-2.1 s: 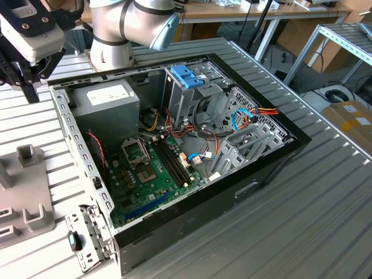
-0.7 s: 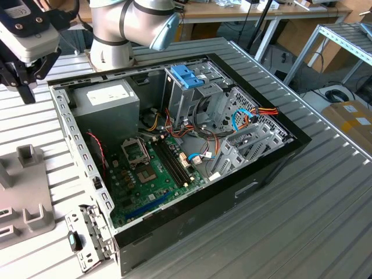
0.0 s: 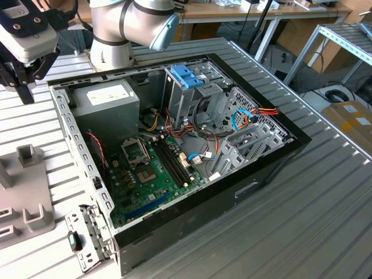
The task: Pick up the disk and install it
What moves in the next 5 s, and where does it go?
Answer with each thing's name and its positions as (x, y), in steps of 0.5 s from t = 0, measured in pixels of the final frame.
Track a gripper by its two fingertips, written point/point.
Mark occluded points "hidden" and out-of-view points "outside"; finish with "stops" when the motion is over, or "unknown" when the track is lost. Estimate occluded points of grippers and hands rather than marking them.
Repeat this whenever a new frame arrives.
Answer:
gripper: (29, 104)/(29, 104) (29, 104)/(28, 104) (28, 104)/(28, 104) (27, 104)/(27, 104) (24, 105)/(24, 105) (22, 105)/(22, 105) (21, 105)/(21, 105) (20, 106)/(20, 106) (17, 106)/(17, 106) stops

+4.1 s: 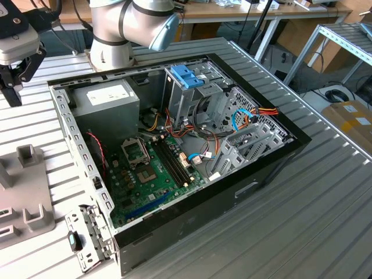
gripper: (17, 106)/(17, 106) (17, 106)/(16, 106) (15, 107)/(15, 107) (15, 107)/(15, 107) (14, 107)/(14, 107) (12, 107)/(12, 107) (10, 108)/(10, 108) (8, 108)/(8, 108) stops

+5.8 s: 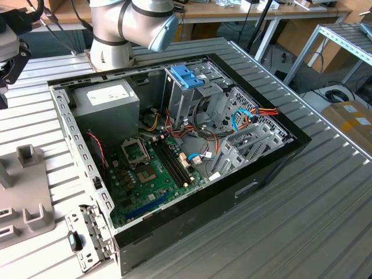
gripper: (3, 109)/(3, 109) (0, 110)/outside outside outside outside outside outside outside outside outside outside

